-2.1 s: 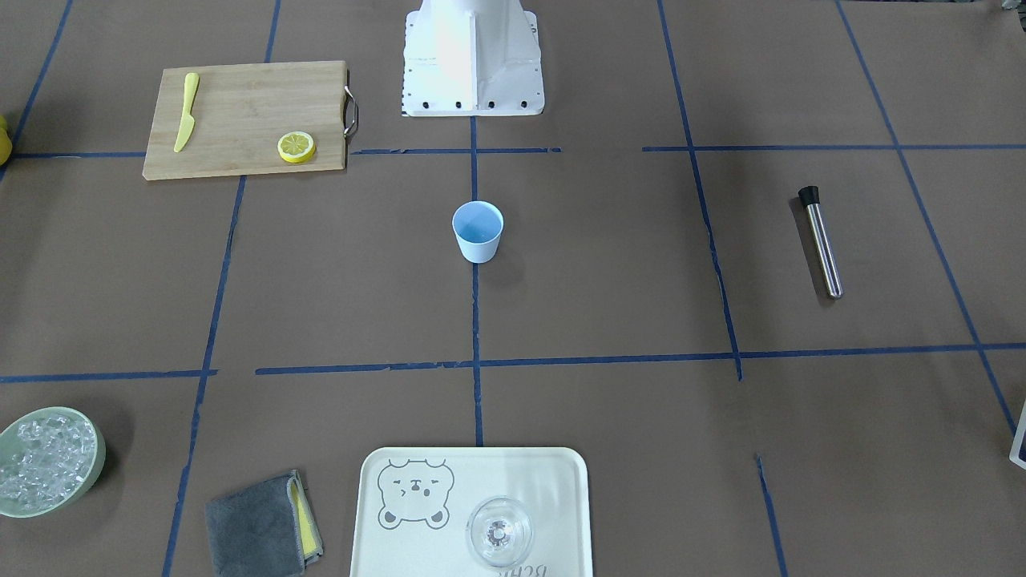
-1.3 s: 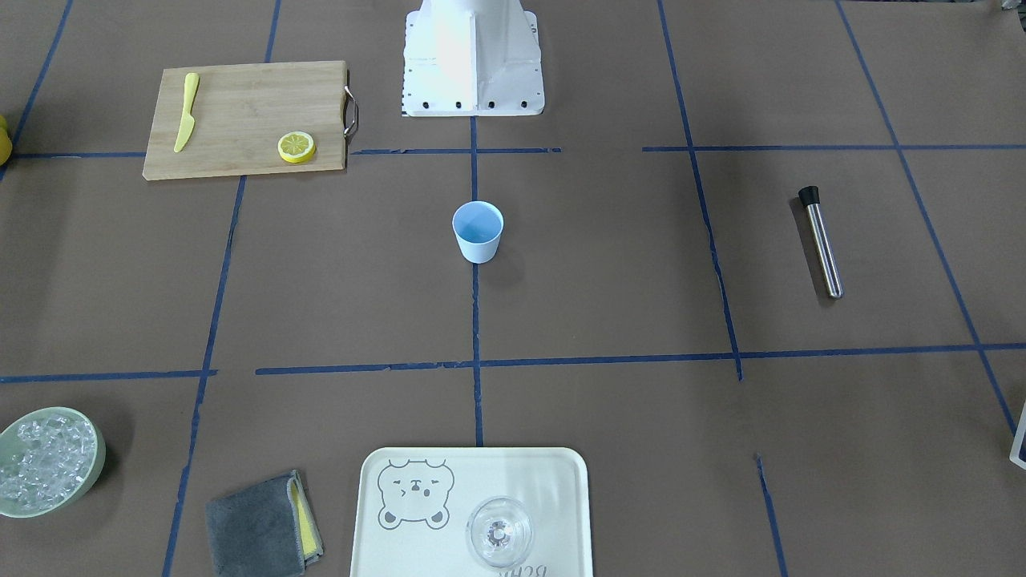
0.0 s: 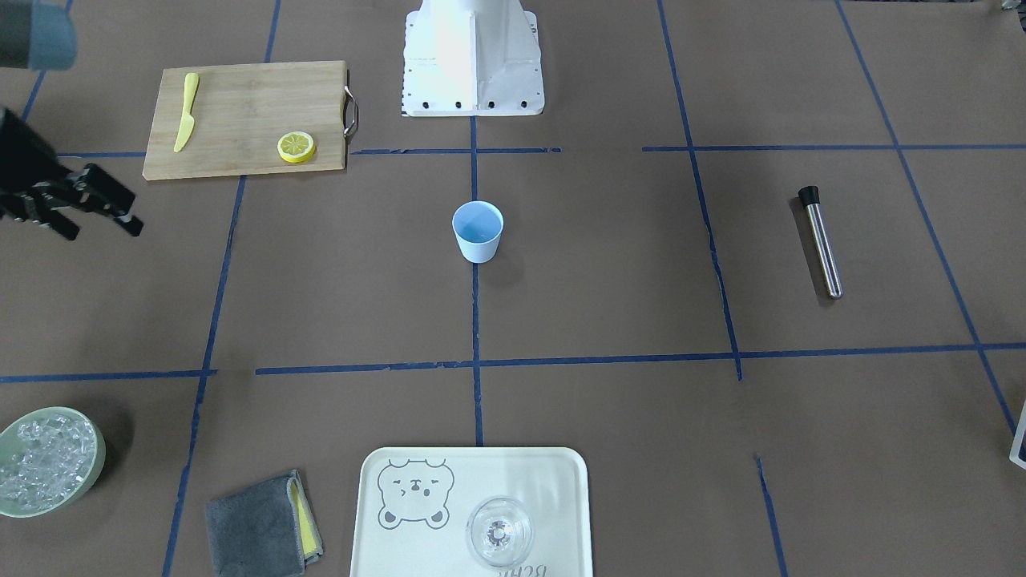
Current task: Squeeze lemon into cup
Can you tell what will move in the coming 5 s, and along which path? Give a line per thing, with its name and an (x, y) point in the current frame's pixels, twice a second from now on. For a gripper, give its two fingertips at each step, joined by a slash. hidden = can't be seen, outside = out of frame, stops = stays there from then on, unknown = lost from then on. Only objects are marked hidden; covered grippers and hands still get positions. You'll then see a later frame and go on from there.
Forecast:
robot's right gripper: (139, 238)/(80, 242) (277, 180)/(222, 183) (322, 149)/(271, 153) (322, 150)/(272, 154) (322, 149)/(272, 153) (321, 145)/(271, 149) (320, 145)/(270, 149) (322, 147)/(274, 150) (320, 148)/(280, 151) (317, 147)/(283, 150) (311, 148)/(280, 150)

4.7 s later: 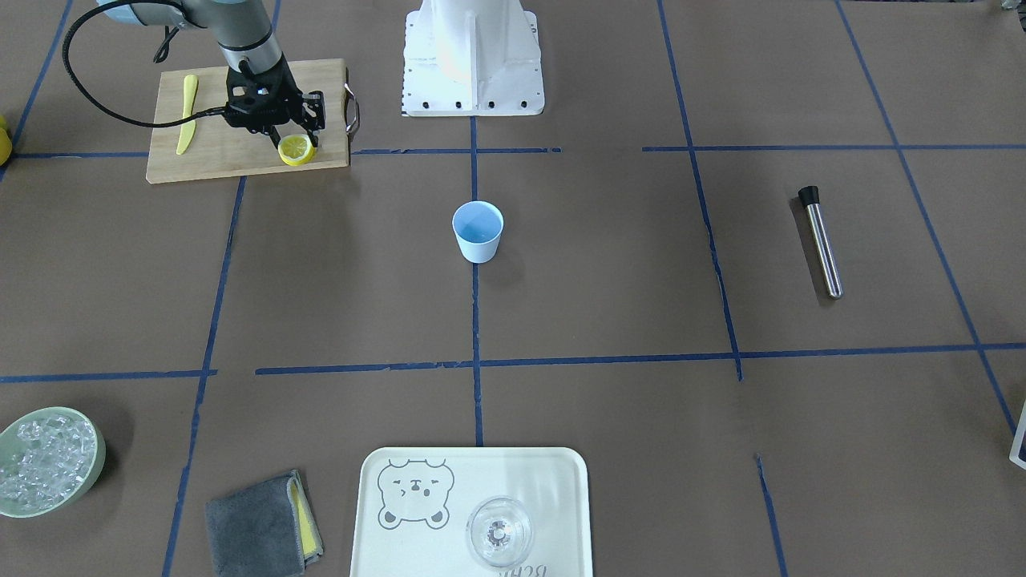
lemon slice: (295, 149) (294, 143) (292, 138) (296, 127) (325, 133) (392, 170) (459, 207) (472, 220) (476, 230) stops
robot's right gripper: (314, 149)/(281, 151) (309, 147)/(284, 149) (308, 139)/(285, 141) (305, 116)/(281, 119) (327, 124)/(302, 128) (417, 172)/(387, 173) (482, 209)/(452, 208) (490, 208)/(460, 205) (494, 207)/(459, 204) (501, 206)/(446, 201) (439, 231)/(379, 225)

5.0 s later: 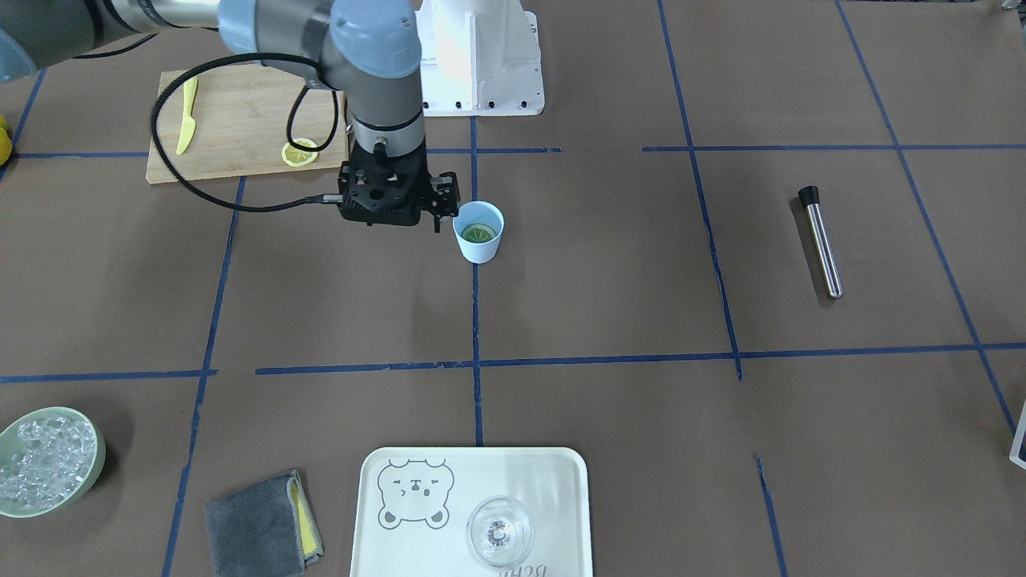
steel muddler with black tip: (821, 240) (821, 240) (821, 240) (821, 240) (821, 240) (821, 240) (820, 240) (815, 239) (810, 238) (781, 238) (740, 240)
robot's left gripper: outside outside/(986, 194) (944, 220)/(882, 219) (907, 247)/(851, 246) (880, 260)/(828, 259) (855, 257)/(805, 255) (856, 264)/(808, 261) (842, 264)/(812, 262) (827, 262)/(812, 262) (810, 265)/(793, 263) (769, 268)/(748, 262)
robot's right gripper: (435, 232)/(374, 227) (325, 258)/(258, 262) (223, 267)/(155, 277) (133, 262)/(64, 275) (113, 259)/(44, 272) (101, 261)/(31, 273) (101, 260)/(31, 272) (102, 260)/(32, 273) (102, 259)/(32, 272) (101, 253)/(31, 266) (76, 250)/(6, 260)

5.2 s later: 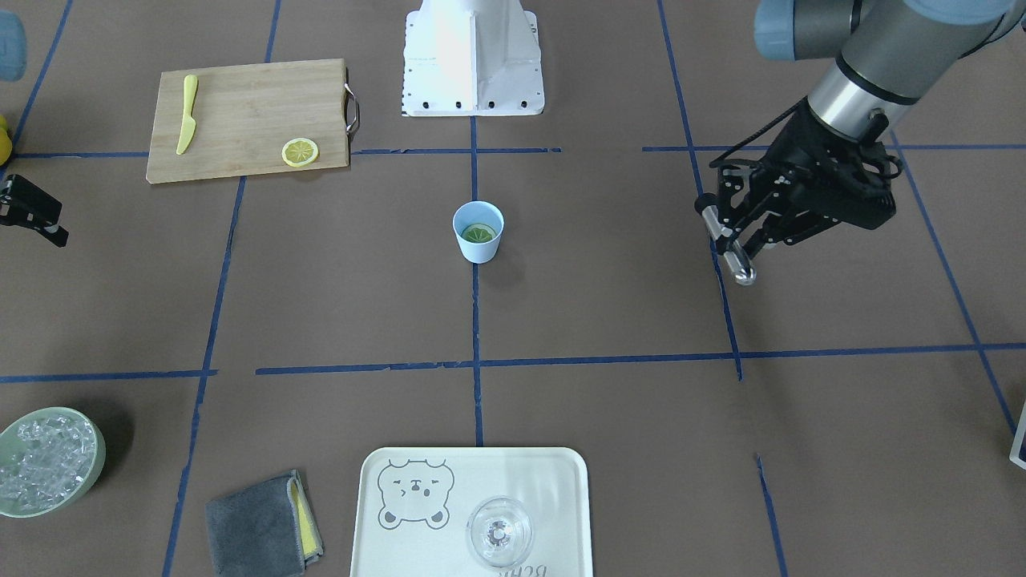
steel muddler with black tip: (726, 240) (650, 215) (576, 196) (525, 190) (498, 195) (494, 203) (490, 210) (486, 218) (482, 212) (478, 206) (475, 201)
robot's left gripper: (742, 259)/(721, 253) (656, 229)/(636, 217) (590, 207)/(571, 194) (535, 191)/(517, 179) (507, 199)/(488, 188) (498, 206)/(480, 195) (497, 222)/(479, 212) (496, 224)/(478, 215) (491, 226)/(474, 218) (489, 228)/(472, 219) (484, 205)/(466, 194)
robot's right gripper: (64, 248)/outside outside outside outside outside outside outside outside outside stops

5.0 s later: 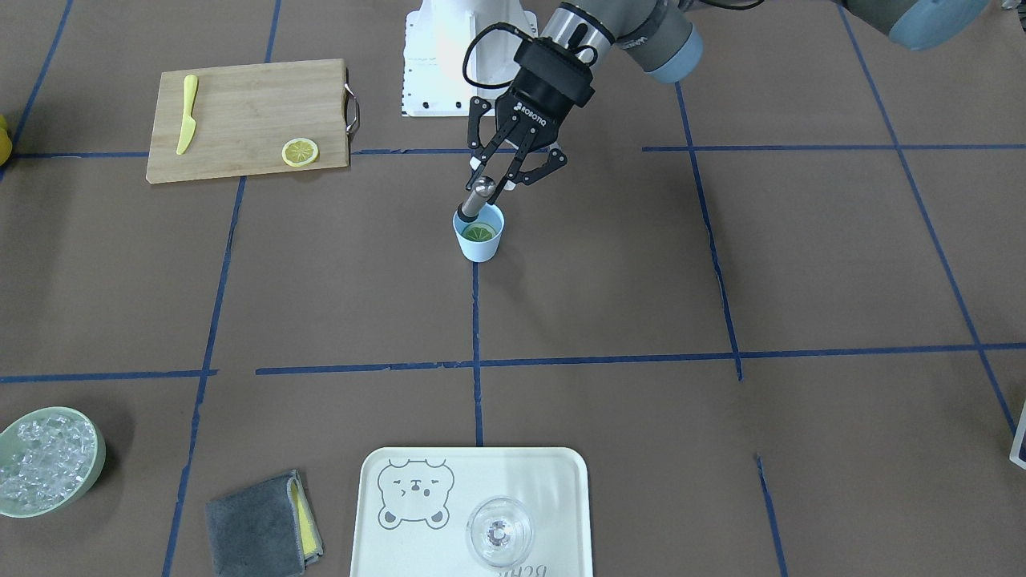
steel muddler with black tip: (475, 200) (563, 199) (646, 196) (720, 189) (787, 184) (790, 203) (793, 221) (795, 239) stops
robot's left gripper: (484, 204)/(466, 193) (530, 192)/(510, 177) (672, 206)/(652, 193) (764, 199)/(746, 194) (809, 204)/(791, 205) (817, 230)/(800, 231) (819, 246)/(803, 247) (818, 253)/(796, 254) (850, 254)/(793, 259) (973, 265)/(904, 266) outside

